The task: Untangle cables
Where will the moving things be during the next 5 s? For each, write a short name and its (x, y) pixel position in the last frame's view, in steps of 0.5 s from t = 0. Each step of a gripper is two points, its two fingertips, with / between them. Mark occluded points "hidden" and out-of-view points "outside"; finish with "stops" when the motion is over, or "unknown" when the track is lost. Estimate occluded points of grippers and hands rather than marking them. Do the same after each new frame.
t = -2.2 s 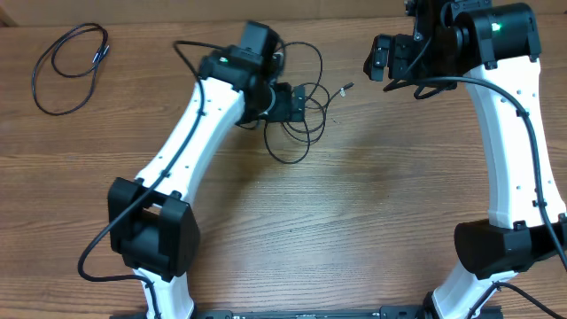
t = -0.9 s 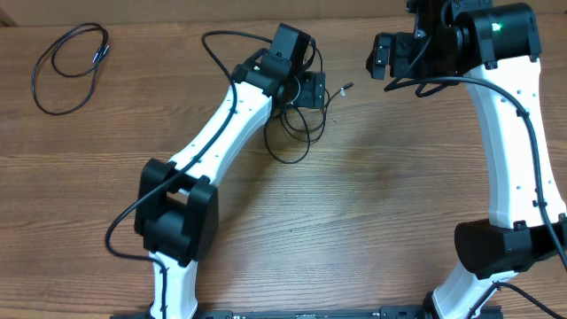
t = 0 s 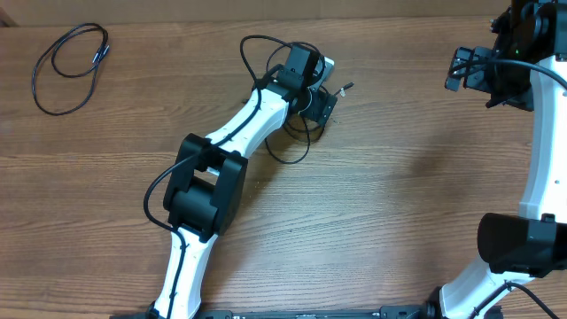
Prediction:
thicker plain black cable: (285, 88) (285, 88) (285, 90) (288, 55) (283, 51) (277, 87) (267, 89) (258, 85) (260, 87) (263, 93) (268, 104)
robot's left gripper: (299, 91)/(329, 105) (298, 99)/(322, 118) (303, 110)/(303, 110) (313, 37)/(313, 37) (297, 26)/(299, 26) (283, 76)/(297, 69) (230, 58)/(275, 48) (202, 99)/(231, 89) (215, 117)/(229, 111) (227, 144)/(227, 144) (272, 155)/(278, 153)

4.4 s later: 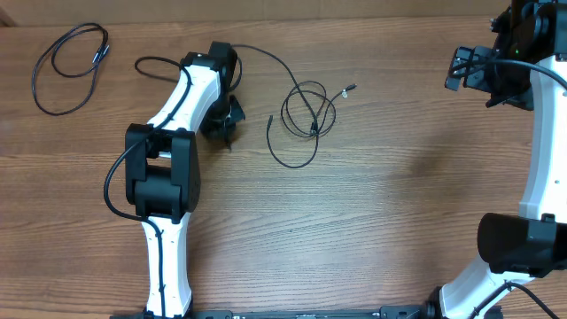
thicker plain black cable: (262, 90) (267, 101) (268, 108) (268, 108) (268, 108) (268, 108) (268, 112) (264, 121) (260, 129) stops
robot's left gripper: (223, 135)/(224, 135) (266, 161)/(266, 161) (239, 91)/(275, 74) (177, 66)/(211, 54) (217, 77)/(245, 77) (210, 86)/(235, 88) (223, 93)/(223, 93) (204, 94)/(204, 94) (197, 88)/(224, 79) (200, 107)/(233, 111) (204, 115)/(222, 116)

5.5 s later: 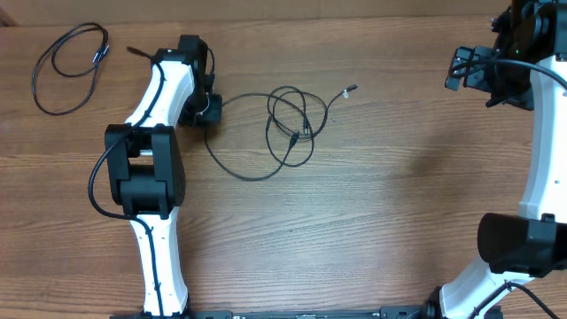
robot's left gripper: (206, 127)/(206, 127) (212, 59)/(212, 59) (167, 76)/(212, 62) (146, 97)/(191, 78) (146, 128)/(188, 106) stops
robot's right gripper: (450, 84)/(502, 98) (450, 84)/(502, 98) (450, 84)/(502, 98) (413, 69)/(455, 88) (302, 108)/(341, 104) (290, 140)/(315, 127) (288, 146)/(306, 132) (297, 155)/(314, 137) (299, 146)/(309, 136) (298, 146)/(308, 132) (298, 149)/(305, 138)

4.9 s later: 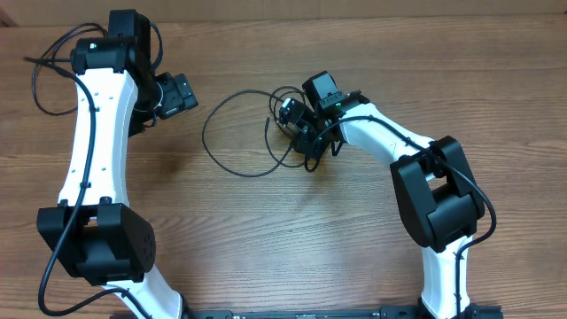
thin black cable with white tag: (302, 122) (299, 121) (291, 125) (283, 132) (280, 128) (274, 118) (268, 108) (264, 83) (259, 59) (237, 51) (205, 54)
thicker plain black cable: (254, 133) (255, 133) (255, 134) (255, 134) (254, 134) (252, 133) (249, 133) (245, 124) (241, 116) stops
robot's left gripper: (146, 128)/(188, 107) (146, 128)/(188, 106) (165, 130)/(204, 107) (184, 128)/(219, 101) (235, 135)/(265, 120) (244, 128)/(244, 128) (241, 57)/(241, 57) outside outside outside outside
robot's right gripper: (298, 149)/(306, 137) (300, 142)/(300, 142) (292, 60)/(292, 60) (297, 77)/(308, 72) (361, 67)/(406, 70) (413, 69)/(458, 81) stops

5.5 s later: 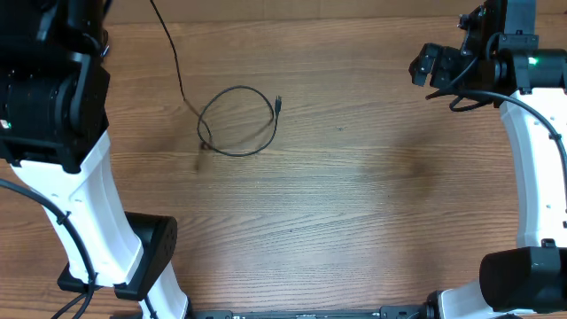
thin black cable with white tag: (173, 58) (177, 56) (210, 67) (243, 74) (249, 75) (251, 74) (251, 73) (249, 68) (247, 119) (240, 124) (233, 115)
thicker plain black cable: (238, 121) (237, 129) (237, 135) stops
robot's left gripper: outside outside outside outside outside outside outside outside (154, 26)/(169, 2) (178, 30)/(202, 5) (198, 47)/(238, 6)
robot's right gripper: (413, 69)/(458, 81) (413, 69)/(458, 81) (413, 69)/(458, 81) (398, 53)/(438, 67) (285, 95)/(311, 84) (253, 91)/(284, 68) (270, 77)/(289, 64) (280, 90)/(280, 90) (263, 109)/(263, 109) (245, 91)/(245, 91) (236, 67)/(236, 67)

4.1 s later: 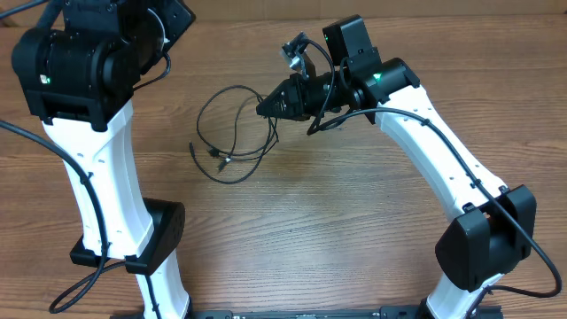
thin black cable with white tag: (247, 132) (238, 122) (234, 113) (238, 103) (235, 104) (235, 104) (237, 103) (244, 96) (234, 93) (191, 70) (125, 94)
robot's left gripper: (162, 26)/(178, 4) (179, 39)/outside (205, 44)/(235, 13) (212, 47)/(233, 15) (217, 42)/(230, 17) (219, 38)/(228, 21) (224, 31)/(225, 29) (224, 26)/(224, 25) (195, 15)/(195, 15) outside (67, 18)/(68, 18)
robot's right gripper: (260, 111)/(260, 111) (242, 83)/(242, 83) (235, 62)/(235, 62) (233, 42)/(233, 42) (224, 48)/(224, 48) (222, 54)/(222, 54) (222, 54)/(222, 54) (231, 63)/(249, 71) (306, 52)/(329, 78) (364, 87)/(398, 114) (372, 86)/(407, 112)

